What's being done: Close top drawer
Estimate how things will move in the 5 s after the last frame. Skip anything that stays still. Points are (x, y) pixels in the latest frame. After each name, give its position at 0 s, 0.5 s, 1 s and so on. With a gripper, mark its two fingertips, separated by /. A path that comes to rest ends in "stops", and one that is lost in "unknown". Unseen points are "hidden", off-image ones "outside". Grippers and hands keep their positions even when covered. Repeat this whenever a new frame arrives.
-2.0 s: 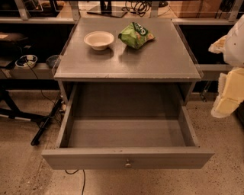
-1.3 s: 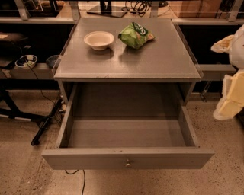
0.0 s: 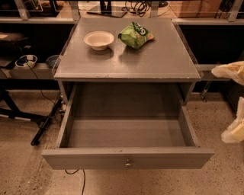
robot gripper: (212, 71)/(223, 139) (209, 78)/(222, 142) (205, 90)/(214, 136) (205, 105)/(206, 126) (209, 118)/(209, 121) (208, 131)/(207, 135) (207, 135)/(206, 139) (203, 145)/(202, 149) (196, 153)/(195, 157) (192, 158)/(191, 162) (188, 162)/(188, 166)

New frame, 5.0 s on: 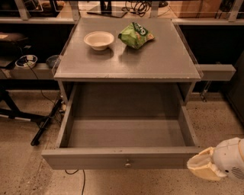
gray top drawer: (128, 126) (128, 126) (128, 126) (128, 126) (128, 126) (128, 126) (128, 126) (128, 122) (127, 120) (127, 115) (127, 110)
robot gripper: (188, 162)/(188, 166) (187, 164)/(186, 167) (185, 165)/(184, 168) (183, 166)/(182, 170) (178, 171)/(178, 175) (171, 168)/(170, 171) (166, 160)/(165, 163) (165, 153)/(164, 156) (163, 150)/(162, 153) (162, 144)/(161, 146) (160, 137)/(159, 139)

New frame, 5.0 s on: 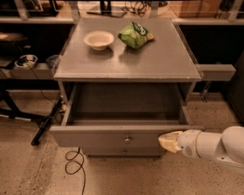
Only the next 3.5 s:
gray top drawer: (127, 110) (127, 105) (127, 103) (127, 101) (127, 99) (127, 98) (127, 98) (126, 93)
robot gripper: (160, 137)/(159, 139) (159, 129)/(158, 132) (158, 126)/(157, 129) (157, 121)/(156, 124) (157, 119)/(156, 121) (157, 118)/(155, 121) (156, 117)/(152, 122) (169, 107)/(149, 124)

